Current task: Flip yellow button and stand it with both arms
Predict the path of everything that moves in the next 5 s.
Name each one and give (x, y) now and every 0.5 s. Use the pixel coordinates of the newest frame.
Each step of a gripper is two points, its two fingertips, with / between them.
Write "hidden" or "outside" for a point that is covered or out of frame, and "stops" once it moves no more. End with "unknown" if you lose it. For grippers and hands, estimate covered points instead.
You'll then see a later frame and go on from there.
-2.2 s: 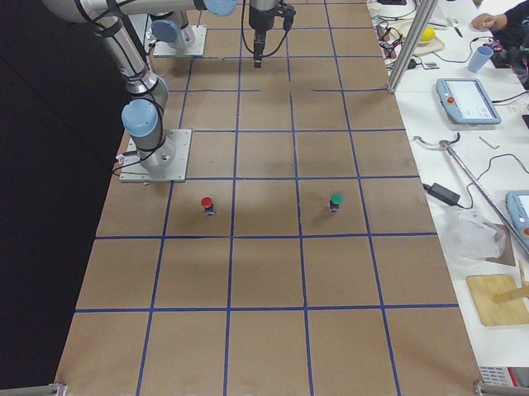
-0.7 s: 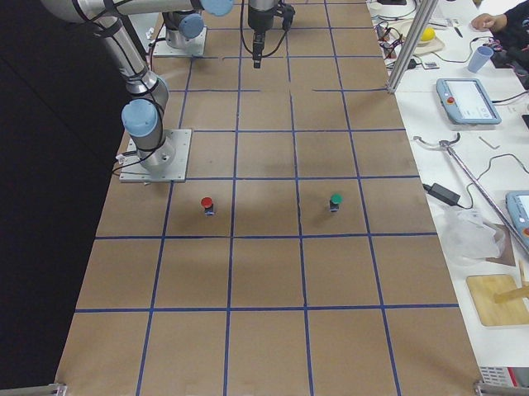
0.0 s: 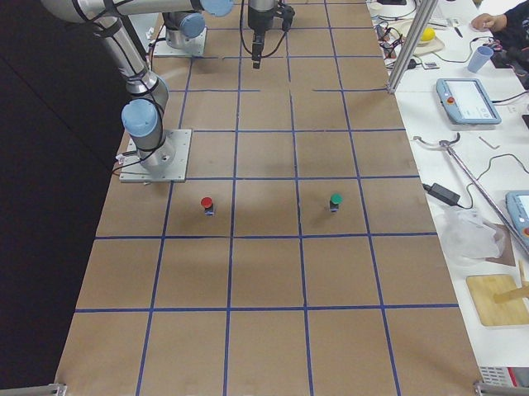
left gripper: (255, 68)/(255, 64) (255, 68)/(255, 64) (255, 69)/(255, 65) (255, 69)/(255, 65) (256, 61)/(254, 56) (256, 52)/(253, 46) (256, 43)/(252, 37) (255, 36)/(251, 29) (254, 29)/(250, 22) (254, 24)/(250, 17) (255, 22)/(251, 17)

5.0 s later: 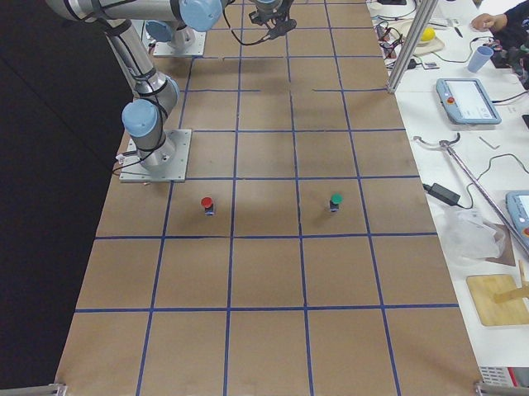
yellow push button: hidden hidden (270, 50) (265, 96) (260, 142) (265, 165) (270, 187) (273, 197) stops
left gripper: (255, 22)/(251, 17) (257, 33)/(254, 28) (261, 55)/(257, 50) (263, 99)/(259, 95) (264, 143)/(261, 139) (271, 169)/(266, 164) (277, 193)/(272, 188) (281, 204)/(274, 198) (281, 207)/(274, 199) stops

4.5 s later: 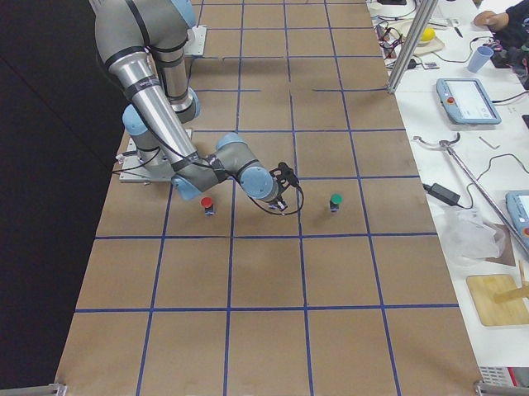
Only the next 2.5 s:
left gripper: (282, 210)/(274, 200) (281, 211)/(273, 199) (277, 198)/(272, 188) (273, 154)/(273, 147) (266, 113)/(266, 107) (257, 74)/(257, 69)

